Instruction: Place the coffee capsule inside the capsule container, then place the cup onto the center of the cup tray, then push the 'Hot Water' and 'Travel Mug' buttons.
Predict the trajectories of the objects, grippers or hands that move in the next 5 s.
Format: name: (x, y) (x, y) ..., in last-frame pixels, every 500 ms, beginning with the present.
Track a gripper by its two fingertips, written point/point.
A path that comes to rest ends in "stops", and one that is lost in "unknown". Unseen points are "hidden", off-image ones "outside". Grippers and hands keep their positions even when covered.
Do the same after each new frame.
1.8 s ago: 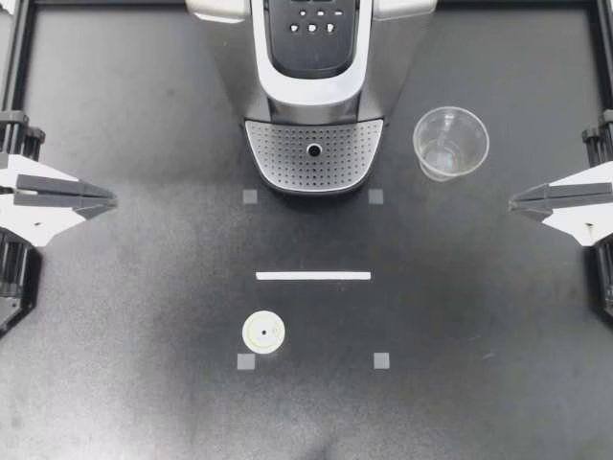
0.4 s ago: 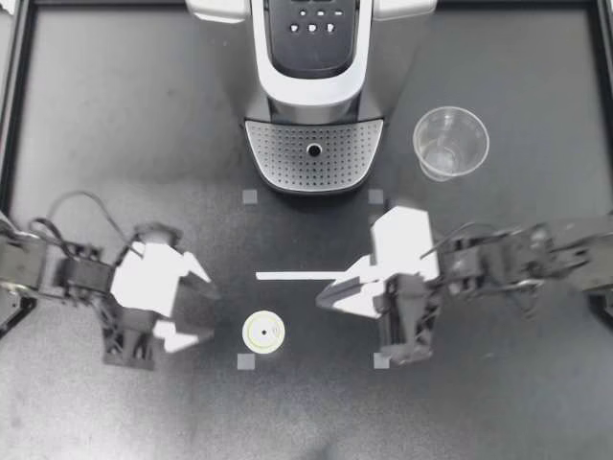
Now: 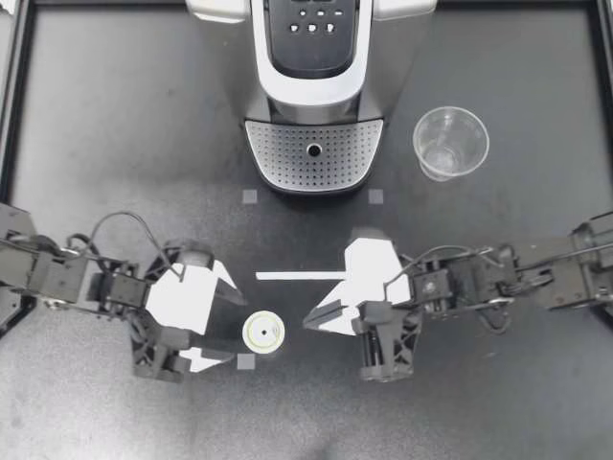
white coffee capsule: (263, 333) (263, 333) (263, 333) (264, 330) (264, 327) (262, 323) stops
black and silver coffee machine lid: (311, 48) (311, 48) (311, 48) (311, 48) (311, 48) (311, 48) (312, 47) (312, 45) (311, 34) (311, 33) (311, 19)
robot's left gripper: (245, 298)/(230, 366) (260, 302)/(244, 369) (267, 302)/(252, 369) (278, 302)/(264, 367) (275, 312)/(266, 356) (272, 307)/(263, 352) (272, 301)/(264, 348) stops
robot's right gripper: (309, 322)/(309, 318) (298, 327)/(298, 323) (290, 330)/(290, 326) (288, 331)/(288, 328) (290, 331)/(290, 327) (288, 275)/(289, 271) (310, 149)/(311, 145) (323, 101)/(324, 98) (331, 66)/(332, 63) outside outside

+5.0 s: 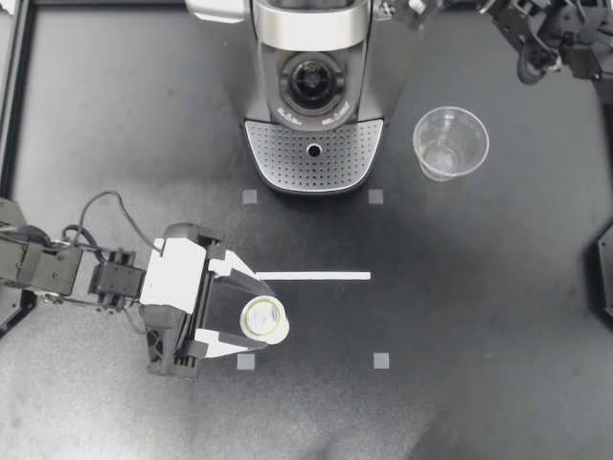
white coffee capsule: (263, 320) (274, 248) (283, 175) (288, 116) (299, 105) (306, 97) (310, 89) (312, 84) (312, 84) hidden hidden
black and silver coffee machine lid: (311, 19) (311, 19) (311, 19) (311, 19) (311, 19) (311, 19) (311, 19) (311, 19) (311, 19) (311, 26) (310, 35)
robot's left gripper: (271, 299)/(263, 347) (286, 260)/(276, 313) (284, 143)/(275, 204) (292, 89)/(282, 146) (308, 76)/(296, 130) (317, 70)/(305, 123) (319, 50)/(305, 129) (291, 110)/(285, 195) (253, 210)/(244, 259) (248, 220)/(240, 264) (247, 221)/(239, 265)

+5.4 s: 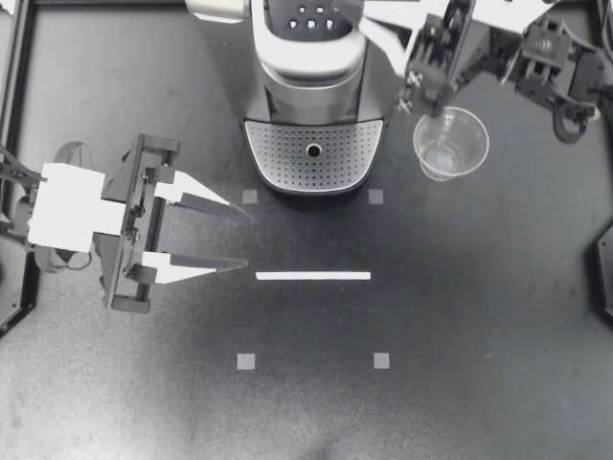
clear plastic cup: (450, 144) (450, 144) (450, 144) (450, 144) (450, 144) (450, 144) (451, 146) (441, 154) (399, 155) (347, 150) (328, 142)
robot's left gripper: (247, 222)/(239, 266) (246, 223)/(238, 267) (249, 225)/(240, 268) (255, 231)/(246, 274) (257, 234)/(249, 276) stops
robot's right gripper: (341, 2)/outside (382, 28)/(384, 25) (499, 104)/(501, 103) (510, 144)/(516, 144) (496, 143)/(523, 145) (481, 143)/(510, 145) (482, 143)/(500, 144) (486, 141)/(493, 142) (443, 136)/(445, 137) (386, 134)/(388, 135) (362, 124)/(364, 125)

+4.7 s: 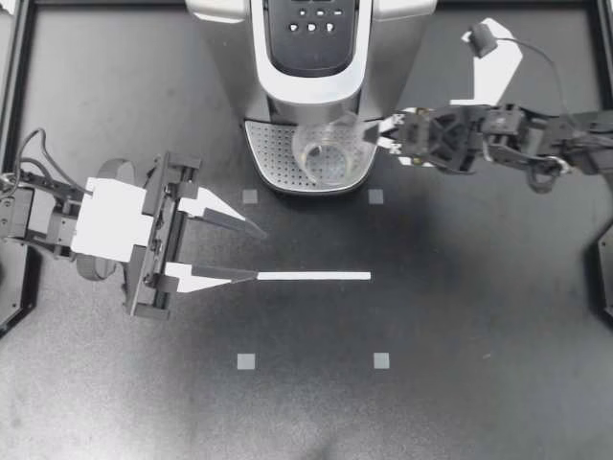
clear plastic cup: (332, 148) (325, 139) (320, 133) stops
robot's left gripper: (260, 237)/(251, 278) (258, 238)/(249, 279) (258, 238)/(249, 279) (258, 239)/(249, 280) (258, 238)/(249, 279) (255, 238)/(247, 278) (246, 228)/(243, 266) (229, 208)/(224, 250) (224, 207)/(218, 250) (232, 213)/(225, 256) (235, 215)/(228, 258)
robot's right gripper: (371, 132)/(374, 132) (364, 118)/(367, 119) (356, 117)/(359, 117) (356, 117)/(360, 118) (343, 114)/(367, 118) (379, 135)/(401, 132) (379, 230)/(385, 194) (378, 234)/(373, 188) (373, 234)/(368, 187) stops

